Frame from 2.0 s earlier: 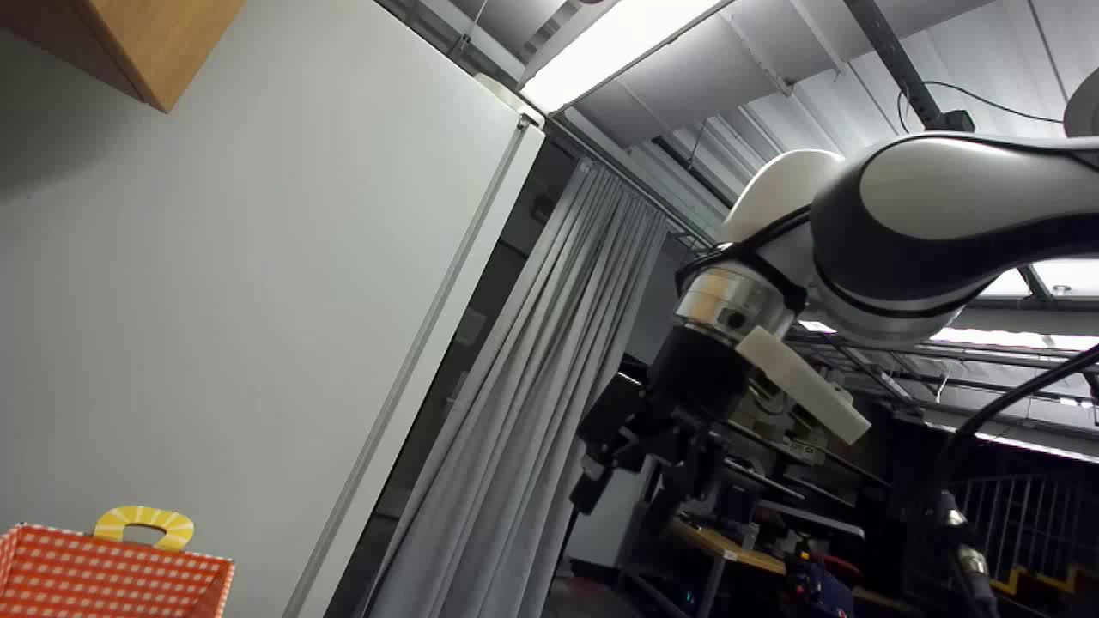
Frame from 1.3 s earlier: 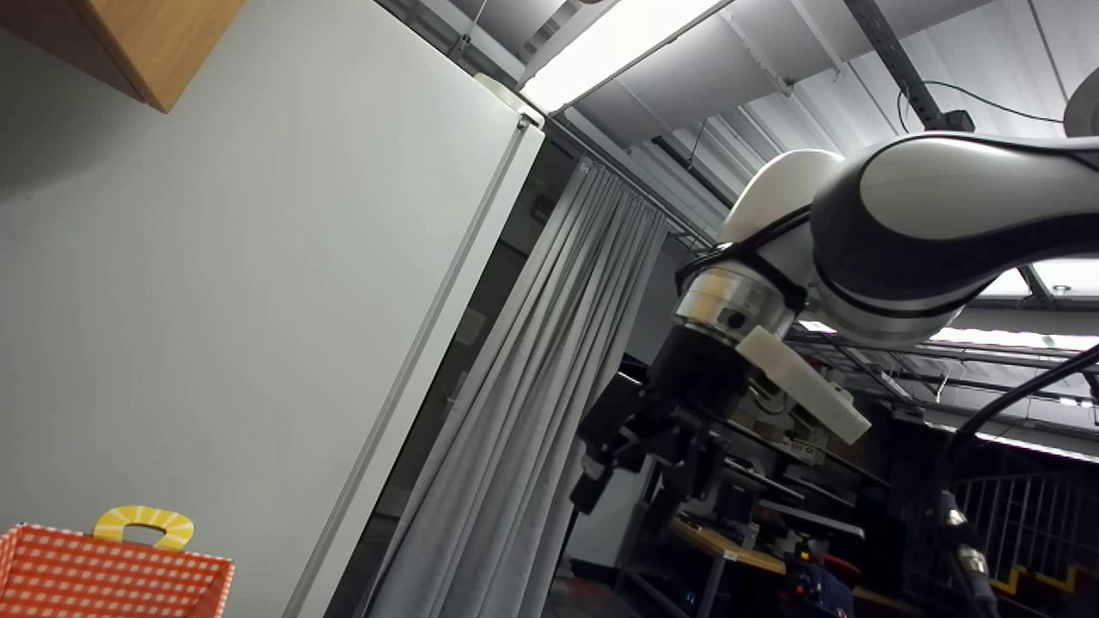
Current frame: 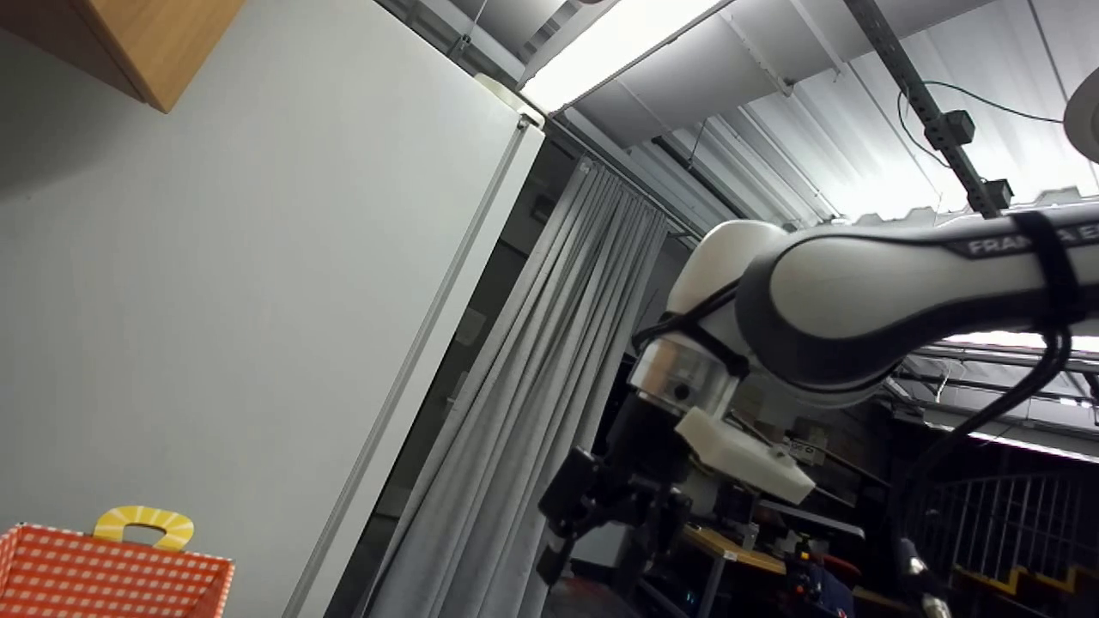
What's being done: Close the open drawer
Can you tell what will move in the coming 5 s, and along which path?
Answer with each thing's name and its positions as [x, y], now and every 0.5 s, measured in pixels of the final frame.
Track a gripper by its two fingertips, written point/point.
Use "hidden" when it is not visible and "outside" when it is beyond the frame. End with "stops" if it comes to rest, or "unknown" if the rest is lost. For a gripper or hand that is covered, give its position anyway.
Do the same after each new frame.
gripper: [617, 587]/[548, 576] outside outside outside outside outside outside outside outside outside outside

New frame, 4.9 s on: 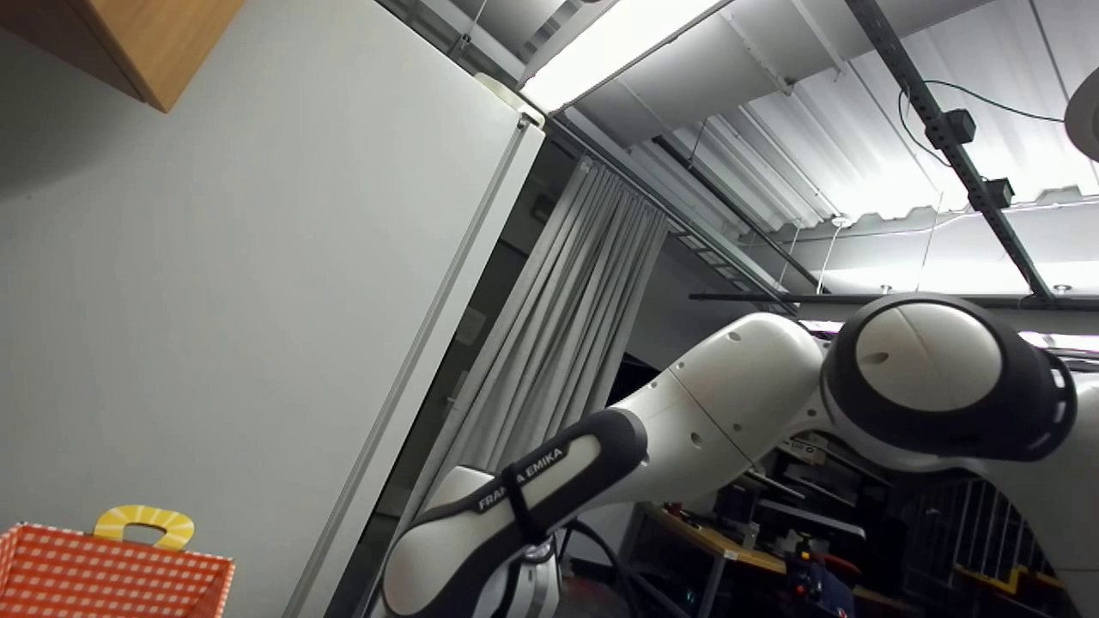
gripper: outside outside outside outside outside outside outside outside outside outside [338, 592]/[338, 592]

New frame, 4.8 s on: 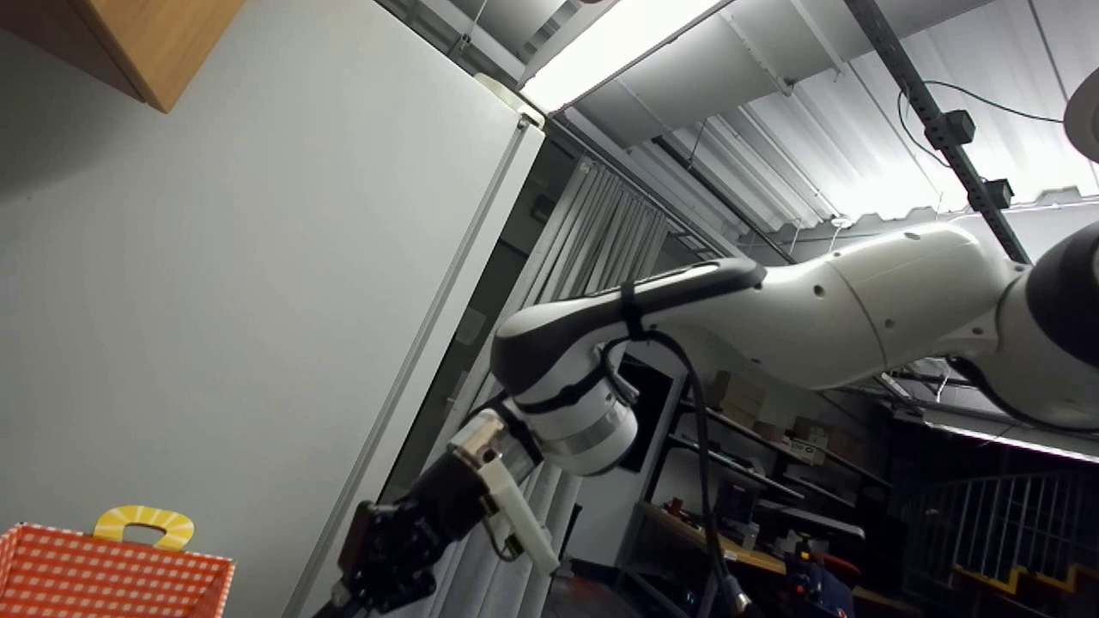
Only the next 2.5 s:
gripper: outside [369, 540]/[369, 539] [423, 503]/[423, 503] [464, 483]/[464, 482] [473, 492]/[471, 466] [484, 494]/[481, 447]

